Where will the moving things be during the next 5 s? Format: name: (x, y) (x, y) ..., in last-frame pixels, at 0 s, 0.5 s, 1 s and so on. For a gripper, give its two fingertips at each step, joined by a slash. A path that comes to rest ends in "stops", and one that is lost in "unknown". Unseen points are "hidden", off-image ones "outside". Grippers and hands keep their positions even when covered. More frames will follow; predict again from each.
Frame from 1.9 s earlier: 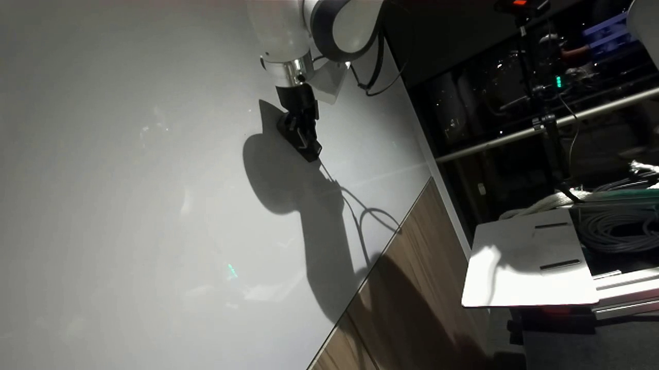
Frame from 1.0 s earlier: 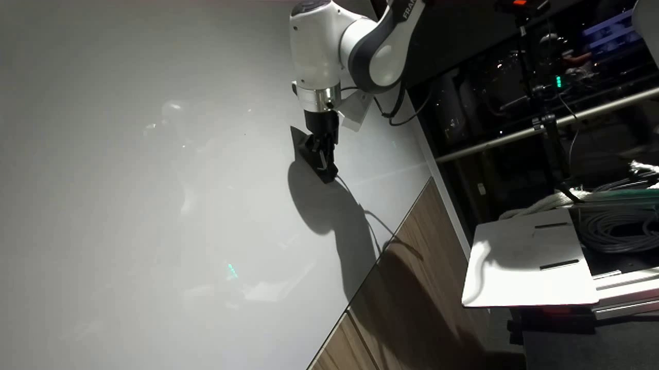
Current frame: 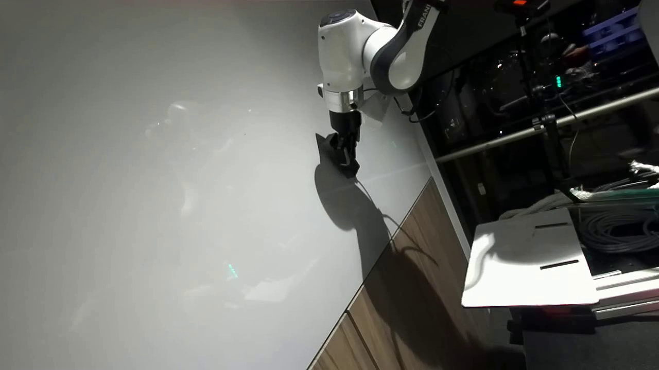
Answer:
black whiteboard eraser: (341, 156) (385, 180) (429, 203) (469, 227) (468, 246) (473, 247) (476, 250) (475, 257) stops
gripper: (350, 159)/(345, 170) (410, 170)/(407, 180) (456, 177)/(455, 186) (484, 221)/(484, 233) (481, 242)/(481, 255) (489, 239)/(489, 252) (493, 238)/(494, 252) (488, 232)/(488, 255) (468, 227)/(468, 249) (458, 223)/(460, 244) (477, 231)/(482, 251)

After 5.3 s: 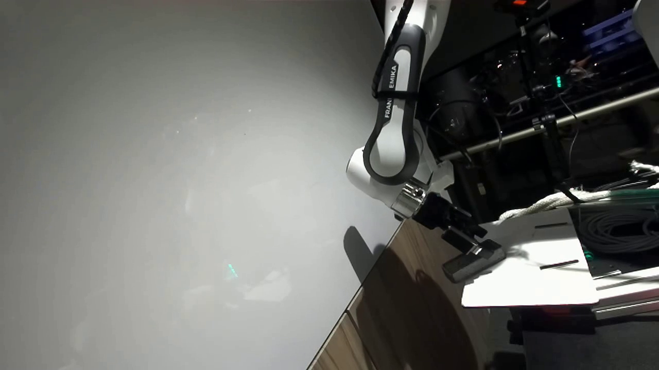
gripper: (484, 235)/(491, 254) (489, 239)/(497, 257) (492, 243)/(502, 262) (494, 244)/(506, 262) (496, 247)/(508, 266) (475, 227)/(485, 246) (435, 202)/(440, 217) (414, 166)/(418, 179) (424, 145)/(430, 157) stops

